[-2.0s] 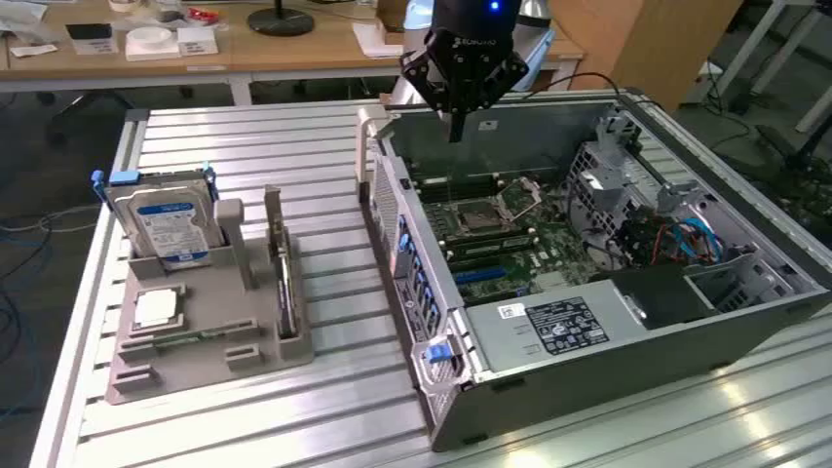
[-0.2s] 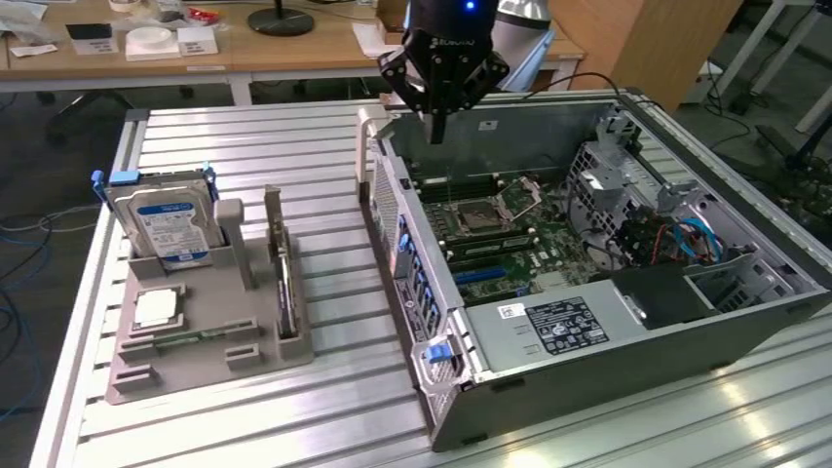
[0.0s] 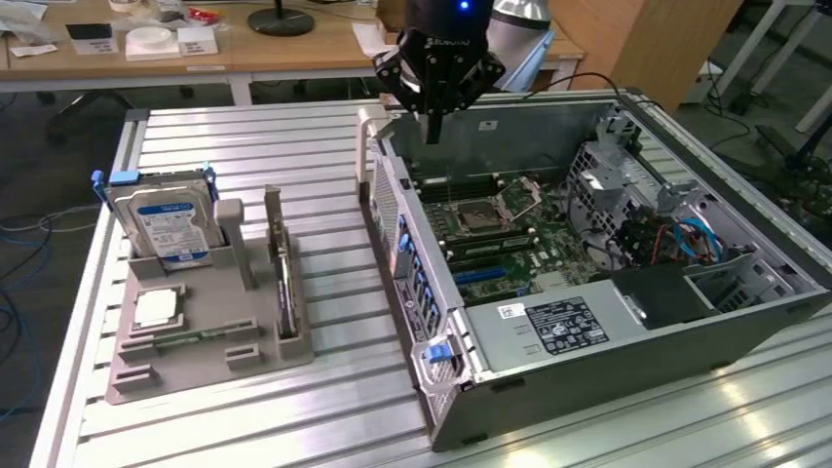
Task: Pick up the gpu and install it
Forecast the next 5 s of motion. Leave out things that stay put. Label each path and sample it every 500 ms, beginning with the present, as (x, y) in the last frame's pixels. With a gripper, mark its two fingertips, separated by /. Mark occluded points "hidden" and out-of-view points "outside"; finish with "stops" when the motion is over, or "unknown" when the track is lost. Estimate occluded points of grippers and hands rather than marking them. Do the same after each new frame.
gripper: (428, 139)/(427, 139) (417, 140)/(416, 140) (407, 141)/(406, 141) (400, 142)/(399, 142) (390, 144)/(390, 144) (381, 146)/(380, 146) (373, 149)/(372, 149) (366, 153)/(365, 153) (356, 156)/(355, 156) (346, 159)/(346, 159) (335, 161)/(334, 161)

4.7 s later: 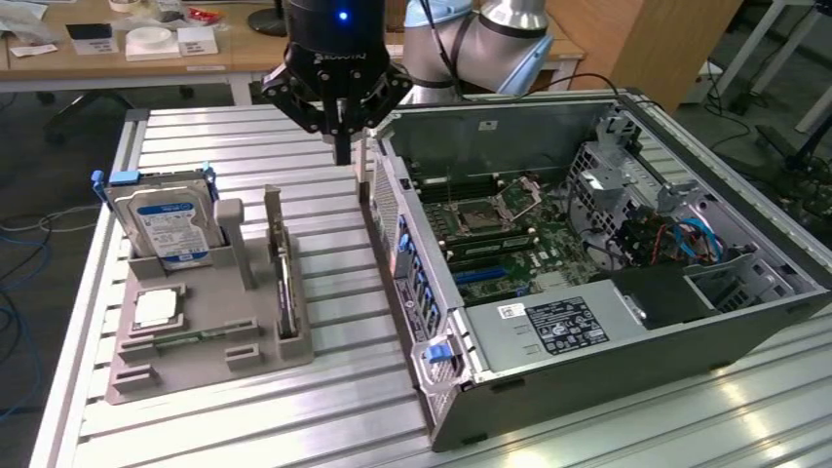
gripper: (342, 160)/(342, 160) (328, 162)/(327, 162) (313, 163)/(312, 163) (300, 165)/(299, 165) (287, 166)/(287, 166) (275, 167)/(275, 167) (264, 168)/(263, 168) (253, 169)/(252, 169) (245, 170)/(245, 170) stops

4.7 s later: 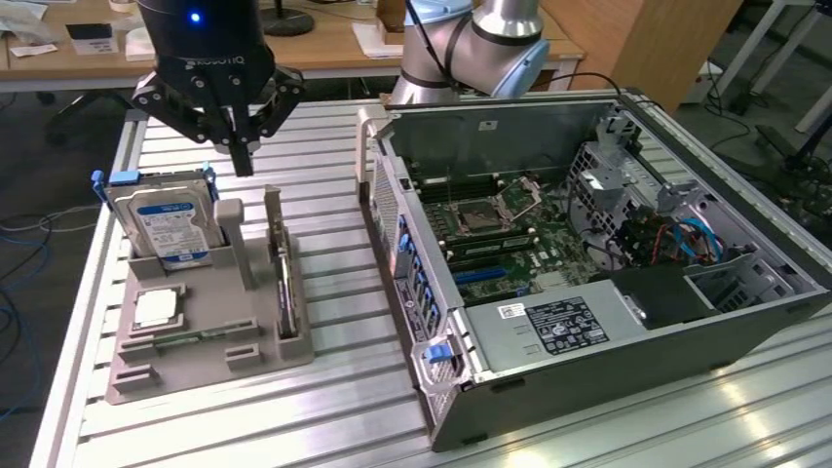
gripper: (245, 170)/(245, 170) (245, 170)/(245, 170) (252, 170)/(238, 171) (262, 168)/(227, 171) (271, 166)/(217, 170) (273, 168)/(218, 174) (274, 172)/(220, 178) (275, 176)/(221, 182) (275, 181)/(221, 188) (276, 188)/(223, 194) (277, 193)/(224, 199)

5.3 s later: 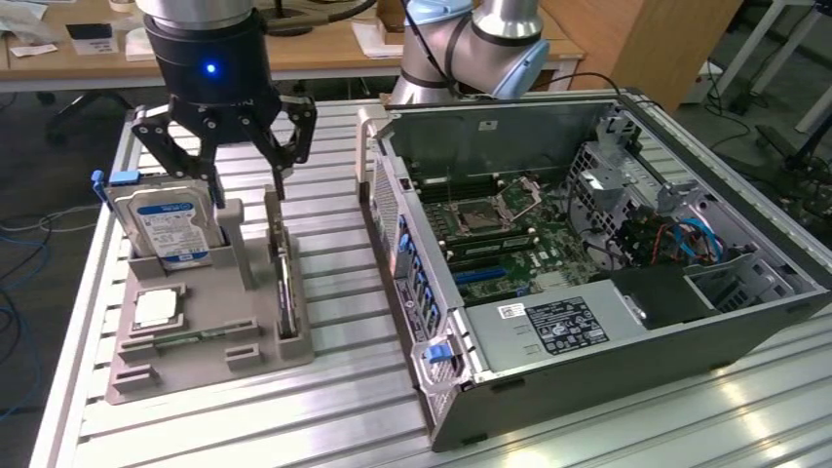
gripper: (277, 195)/(224, 202) (282, 199)/(222, 207) (283, 205)/(224, 213) (285, 212)/(227, 219) (286, 218)/(229, 225) (287, 224)/(231, 230) (289, 229)/(234, 236) (291, 234)/(236, 241) (292, 238)/(237, 245) (294, 242)/(241, 249) (297, 245)/(244, 252)

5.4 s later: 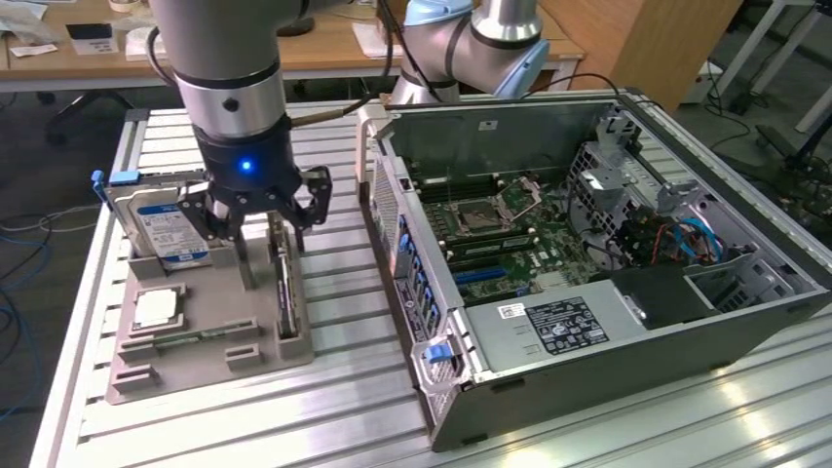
gripper: (298, 248)/(246, 256) (299, 253)/(247, 260) (300, 258)/(249, 265) (300, 262)/(250, 270) (301, 265)/(250, 273) (301, 269)/(251, 277) (302, 273)/(252, 281) (302, 277)/(253, 285) (303, 281)/(254, 289) (303, 285)/(256, 293) (304, 289)/(257, 298)

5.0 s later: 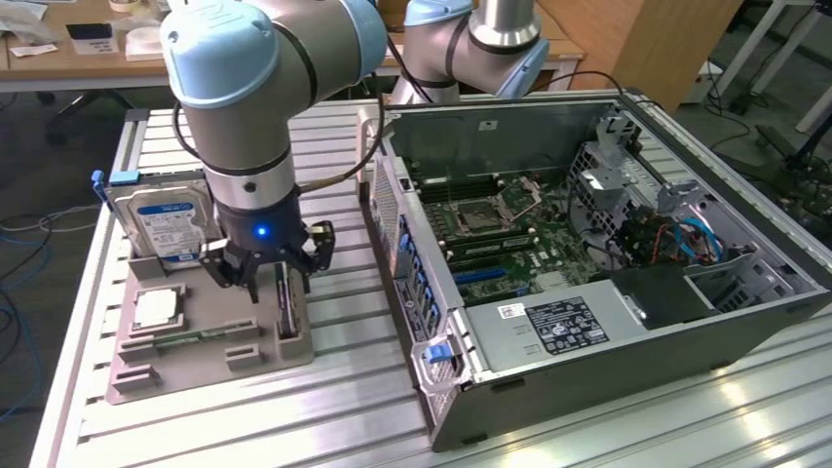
gripper: (304, 289)/(257, 298) (304, 290)/(257, 298) (304, 289)/(257, 298) (305, 288)/(258, 298) (306, 289)/(259, 298) (306, 290)/(259, 297) (303, 291)/(263, 298) (300, 292)/(267, 297) (297, 293)/(271, 297) (295, 293)/(275, 297) (294, 294)/(278, 296)

